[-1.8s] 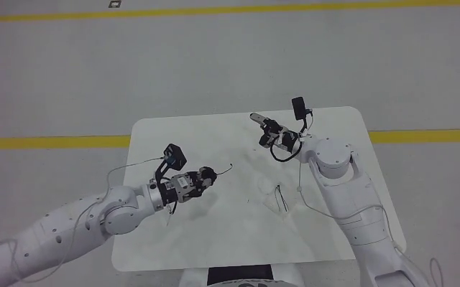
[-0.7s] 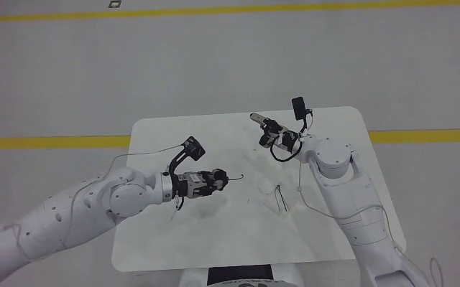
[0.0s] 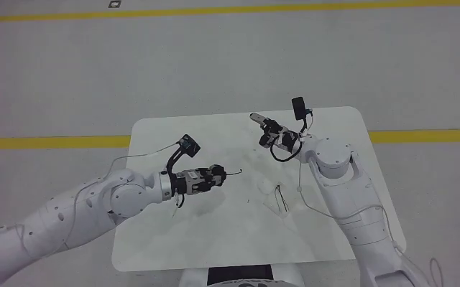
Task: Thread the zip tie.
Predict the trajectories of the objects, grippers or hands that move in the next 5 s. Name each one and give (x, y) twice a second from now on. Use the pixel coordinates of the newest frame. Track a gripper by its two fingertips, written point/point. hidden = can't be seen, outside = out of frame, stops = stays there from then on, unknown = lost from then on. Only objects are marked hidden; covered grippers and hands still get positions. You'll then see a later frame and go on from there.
black zip tie: (231, 174) (230, 176) (229, 178) (228, 181) (226, 180) (213, 169) (203, 164) (203, 163) (195, 159) (201, 159) (204, 161)
left gripper: (224, 174)/(225, 176) (224, 175)/(224, 177) (223, 176)/(224, 178) (220, 179)/(221, 182) (218, 178)/(218, 180) (202, 168)/(203, 170) (189, 164)/(190, 166) (189, 163)/(190, 165) (180, 160)/(181, 162) (187, 161)/(188, 163) (190, 162)/(191, 164)
right gripper: (252, 116)/(261, 142) (252, 116)/(261, 142) (252, 116)/(261, 142) (252, 116)/(261, 142) (252, 116)/(261, 142) (252, 116)/(261, 142) (250, 116)/(258, 142) (252, 119)/(248, 145) (248, 137)/(236, 156) (244, 143)/(232, 159) (241, 147)/(229, 158)

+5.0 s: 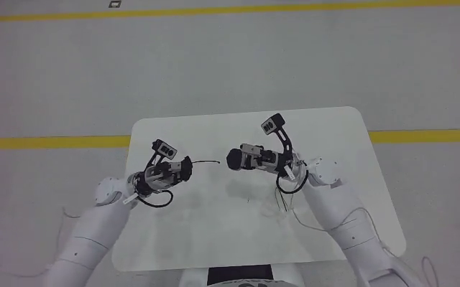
right gripper: (241, 147)/(229, 158) (236, 149)/(224, 161) (225, 153)/(220, 160) (222, 155)/(220, 159) (221, 156)/(220, 160) stops

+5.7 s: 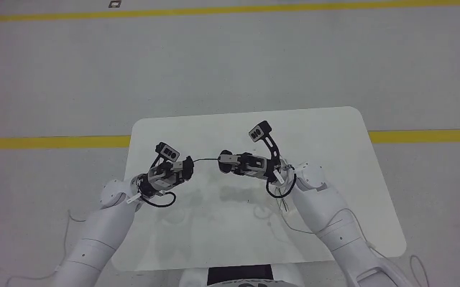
black zip tie: (206, 159) (209, 159) (211, 159) (207, 166) (203, 168) (203, 171) (202, 174) (203, 177) stops
left gripper: (192, 161)/(193, 164) (180, 157)/(197, 169) (171, 154)/(200, 173) (184, 159)/(209, 179) (190, 163)/(211, 181) (197, 167)/(210, 179) (204, 171)/(210, 178) (206, 173)/(210, 179) (200, 168)/(210, 181) (202, 170)/(211, 180) (206, 173)/(211, 180)
right gripper: (220, 158)/(220, 160) (221, 157)/(221, 160) (222, 157)/(222, 159) (218, 163)/(218, 165) (214, 166)/(214, 168) (214, 168)/(214, 171) (214, 171)/(214, 174) (216, 174)/(216, 177) stops

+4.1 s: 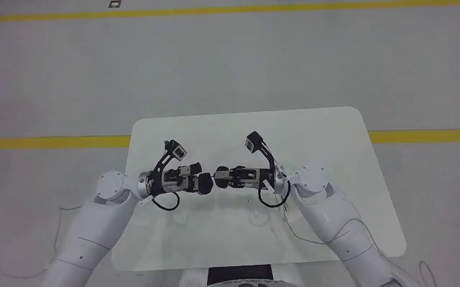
left gripper: (199, 167)/(211, 181) (203, 170)/(211, 180) (206, 173)/(211, 179) (210, 177)/(211, 179) stops
right gripper: (215, 174)/(215, 177) (216, 175)/(216, 177) (216, 175)/(216, 177) (217, 176)/(217, 178) (216, 177)/(216, 179) (217, 177)/(217, 181) (219, 175)/(220, 185) (213, 179)/(213, 182) (213, 178)/(213, 180) stops

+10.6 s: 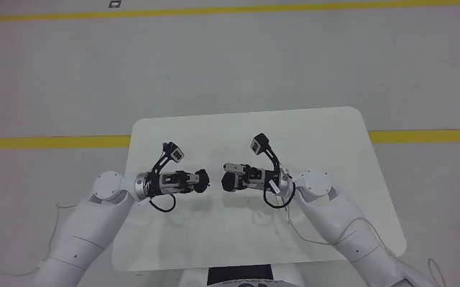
black zip tie: (198, 184) (190, 177) (185, 181) (188, 181) (188, 180) (185, 178) stops
left gripper: (207, 179)/(208, 182) (199, 173)/(200, 175) (194, 177)/(195, 179) (197, 177)/(198, 180) (197, 176)/(197, 178) (194, 173)/(195, 175) stops
right gripper: (224, 166)/(224, 181) (224, 166)/(224, 181) (224, 166)/(224, 181) (224, 166)/(224, 181) (224, 166)/(224, 181) (225, 166)/(228, 179) (232, 185)/(244, 188) (238, 197)/(254, 195) (240, 198)/(255, 195) (246, 202)/(259, 199) (250, 206)/(262, 202)

